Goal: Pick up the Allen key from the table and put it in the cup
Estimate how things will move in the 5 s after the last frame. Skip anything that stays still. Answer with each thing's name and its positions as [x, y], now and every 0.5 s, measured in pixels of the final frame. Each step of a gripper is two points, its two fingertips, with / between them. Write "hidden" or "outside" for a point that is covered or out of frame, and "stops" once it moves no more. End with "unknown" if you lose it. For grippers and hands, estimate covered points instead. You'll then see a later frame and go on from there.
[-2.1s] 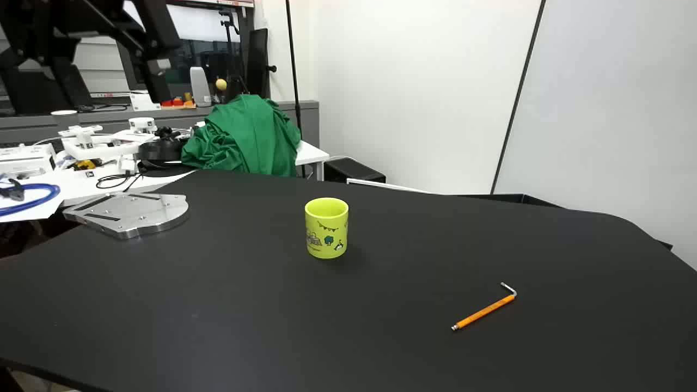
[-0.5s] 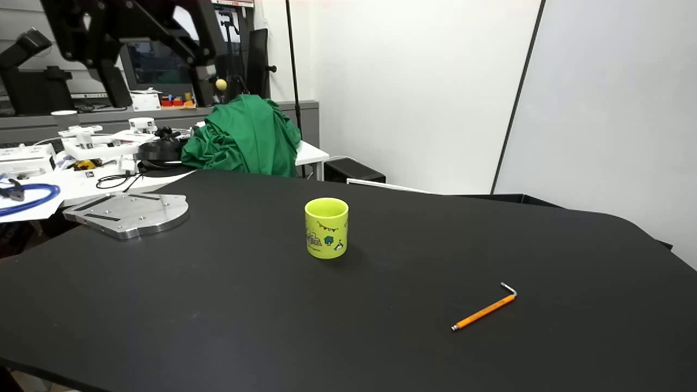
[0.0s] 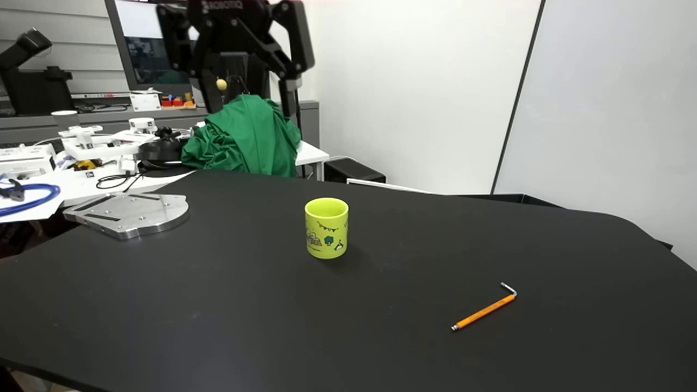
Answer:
gripper: [287, 114]/[219, 111] [372, 130]/[314, 120] [423, 154]/[377, 136] [478, 189]/[434, 167] [478, 220]/[439, 195] [479, 218]/[440, 193] [483, 238]/[443, 213] [499, 301]/[459, 270] [521, 330]/[478, 295] [507, 324]/[481, 297] [499, 317]/[471, 284]

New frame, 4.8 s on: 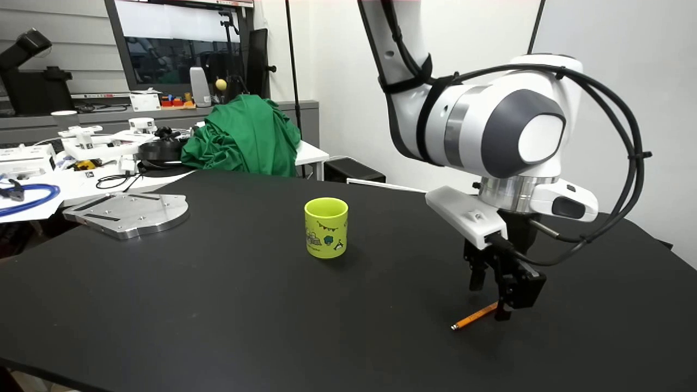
orange Allen key: [486, 310] [485, 310] [482, 306] [474, 295] [457, 282] [424, 247] [391, 213] [362, 189] [332, 172] [305, 173] [300, 176]
gripper: [500, 318]/[477, 291] [495, 322]/[465, 285] [488, 313]/[470, 290] [484, 304]/[478, 297] [464, 294]/[461, 288] [429, 260]/[427, 256] [392, 219]/[391, 215] [362, 198]/[361, 195] [332, 180]/[332, 178] [302, 182]/[303, 180] [286, 184]/[287, 181]

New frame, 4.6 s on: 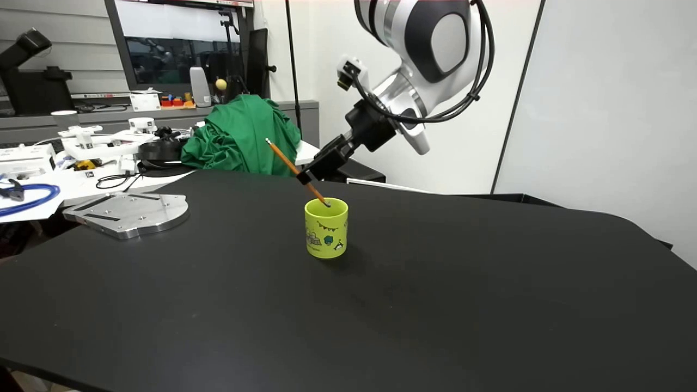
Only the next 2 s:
orange Allen key: [300, 174] [300, 176] [300, 178] [302, 184] [313, 208]
gripper: [298, 183]/[299, 180] [283, 186]/[285, 183] [285, 188]/[287, 185] [301, 190]/[303, 187] [312, 201]/[316, 193]

